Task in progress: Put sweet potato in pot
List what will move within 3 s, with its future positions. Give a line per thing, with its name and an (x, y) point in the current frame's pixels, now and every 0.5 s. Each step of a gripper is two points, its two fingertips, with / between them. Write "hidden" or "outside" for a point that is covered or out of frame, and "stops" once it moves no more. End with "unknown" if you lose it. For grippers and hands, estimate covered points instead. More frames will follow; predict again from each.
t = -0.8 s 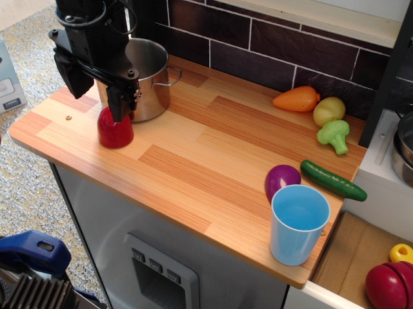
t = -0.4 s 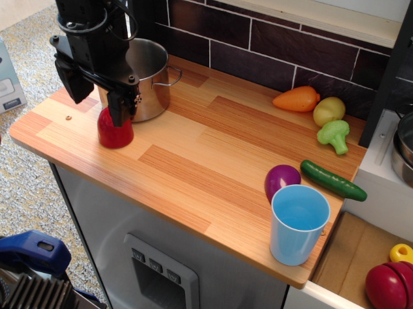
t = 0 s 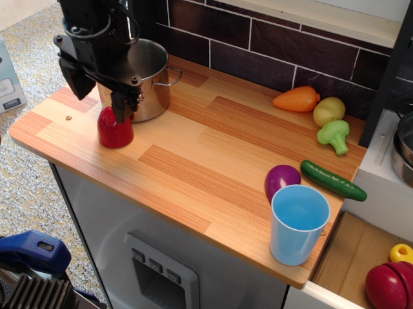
red toy sweet potato: (116, 127) (117, 128) (118, 128) (119, 129) (117, 132) (106, 92) (102, 46)
black robot gripper: (81, 98)/(121, 122) (89, 107)/(126, 128) (97, 116)/(130, 133) (104, 123)/(133, 138) (101, 125)/(133, 140) (93, 87)/(120, 103) (93, 44)/(112, 59)

